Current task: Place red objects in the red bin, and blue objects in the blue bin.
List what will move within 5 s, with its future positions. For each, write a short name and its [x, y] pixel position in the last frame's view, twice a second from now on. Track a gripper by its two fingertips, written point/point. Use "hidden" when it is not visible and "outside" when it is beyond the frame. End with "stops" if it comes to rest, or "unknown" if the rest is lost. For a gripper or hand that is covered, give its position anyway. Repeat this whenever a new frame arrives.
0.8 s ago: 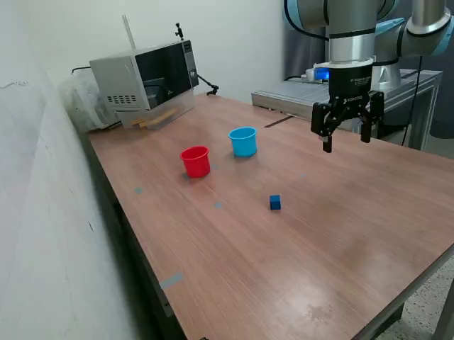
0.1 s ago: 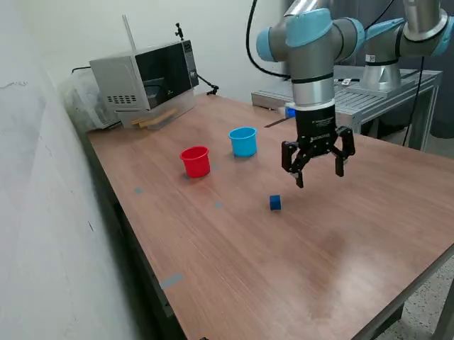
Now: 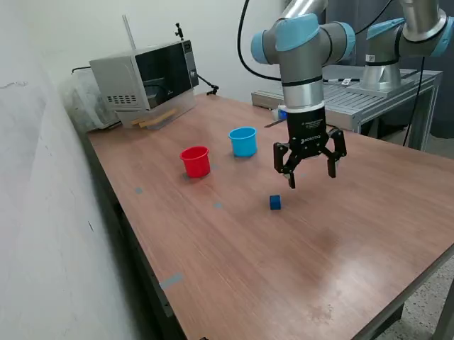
blue cube: [275, 203] [275, 203] [275, 203] [275, 203] [275, 203] [275, 203] [275, 203] [276, 203] [278, 203] [271, 192] [257, 157]
gripper: [295, 187]/[332, 177] [276, 188]/[313, 181] [277, 192]/[315, 187] [272, 195]/[309, 190] [261, 195]/[296, 193] [254, 192]/[289, 192] [255, 192]/[290, 192] [277, 200]/[277, 200] [281, 202]/[281, 202] [271, 191]/[271, 191] [257, 152]/[257, 152]

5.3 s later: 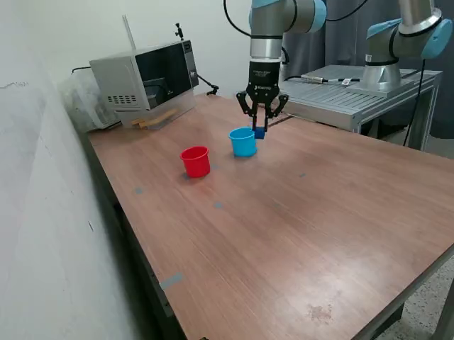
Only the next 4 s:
blue cube: [260, 133] [253, 115] [248, 111] [244, 115] [241, 120] hidden hidden hidden hidden
gripper: [260, 129]/[260, 129] [254, 112]/[254, 112] [249, 109]/[249, 109] [245, 113]/[245, 113] [242, 118]/[242, 118] [233, 111]/[250, 118] [242, 98]/[259, 105] [267, 75]/[285, 81] [288, 37]/[308, 40]

